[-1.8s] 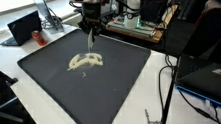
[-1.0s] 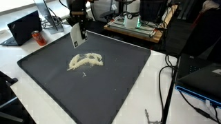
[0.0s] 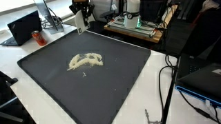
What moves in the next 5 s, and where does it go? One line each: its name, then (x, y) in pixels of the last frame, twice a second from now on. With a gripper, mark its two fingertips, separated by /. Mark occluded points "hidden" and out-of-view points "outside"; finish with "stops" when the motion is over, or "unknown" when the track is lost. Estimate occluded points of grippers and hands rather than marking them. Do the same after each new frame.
white scraper: (82, 23) (80, 23) (77, 24) (76, 25) (76, 29) (75, 32) (72, 34) (70, 35) (68, 33) (71, 31) (75, 30)
gripper: (85, 26)/(85, 26) (83, 23)/(84, 24) (82, 25)/(82, 25) (80, 26)/(80, 26) (82, 30)/(82, 30) (80, 35)/(80, 35) (77, 38)/(77, 38) (74, 37)/(73, 37) (73, 35)/(73, 35) (76, 33)/(76, 33) (80, 32)/(80, 32)

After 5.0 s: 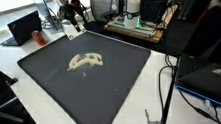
white scraper: (75, 30) (75, 34) (75, 38) (78, 39) (78, 38) (78, 34) (78, 30) (79, 26) (81, 21) (82, 17) (84, 18)
gripper: (80, 32)/(80, 32) (81, 35)/(81, 35) (81, 40)/(81, 40) (83, 42)/(83, 41) (82, 42)/(82, 42) (81, 37)/(81, 37) (82, 33)/(82, 33) (82, 31)/(82, 31) (84, 25)/(84, 25) (86, 23)/(86, 22) (87, 24)/(88, 24)

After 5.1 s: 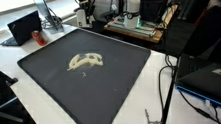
white scraper: (84, 19) (81, 17) (82, 25) (83, 34) (73, 47) (58, 54) (56, 56) (60, 59) (66, 60) (66, 61) (67, 63)
gripper: (87, 24)/(88, 24) (84, 20)/(85, 20) (86, 23)/(86, 23) (86, 37)/(87, 37) (76, 48)/(76, 48) (60, 55)/(61, 55) (58, 57)/(58, 57) (62, 59)/(62, 59) (65, 59)/(65, 60) (65, 60)/(65, 60) (67, 63)/(67, 63)

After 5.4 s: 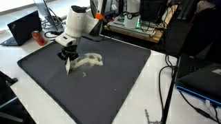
white scraper: (68, 65) (69, 65) (69, 64) (73, 61) (79, 56) (84, 54) (85, 52) (87, 48) (88, 43) (91, 39) (89, 35)
gripper: (66, 64)/(67, 65) (67, 65)/(67, 65) (67, 64)/(68, 64) (71, 60)/(72, 60) (77, 57)/(78, 57) (81, 55)/(82, 55) (83, 54)/(83, 54) (79, 49)/(80, 49) (86, 46)/(86, 46) (89, 43)/(89, 43) (86, 38)/(86, 38)

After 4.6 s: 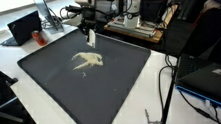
white scraper: (91, 39) (88, 34) (88, 31) (89, 28) (89, 25) (97, 26) (106, 26) (114, 26) (123, 25) (125, 29) (118, 34)
gripper: (89, 42)/(89, 42) (86, 37)/(86, 37) (84, 29)/(84, 29) (84, 29)/(84, 29) (86, 27)/(87, 27) (92, 27)/(93, 27) (100, 28)/(100, 27) (110, 27)/(110, 27) (116, 25)/(116, 25) (119, 31)/(119, 31) (111, 37)/(111, 37)

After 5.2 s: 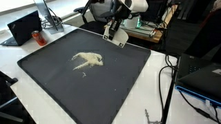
white scraper: (116, 37) (115, 37) (117, 39) (118, 38) (111, 34) (97, 28) (84, 22) (80, 20) (78, 20) (77, 20) (73, 22)
gripper: (110, 39)/(110, 39) (109, 40)/(109, 40) (111, 42)/(111, 41) (111, 43)/(111, 43) (107, 37)/(107, 36) (95, 34)/(96, 33) (82, 27)/(82, 27) (78, 24)/(79, 23) (79, 23)/(80, 23) (80, 23)/(81, 23) (78, 25)/(78, 25)

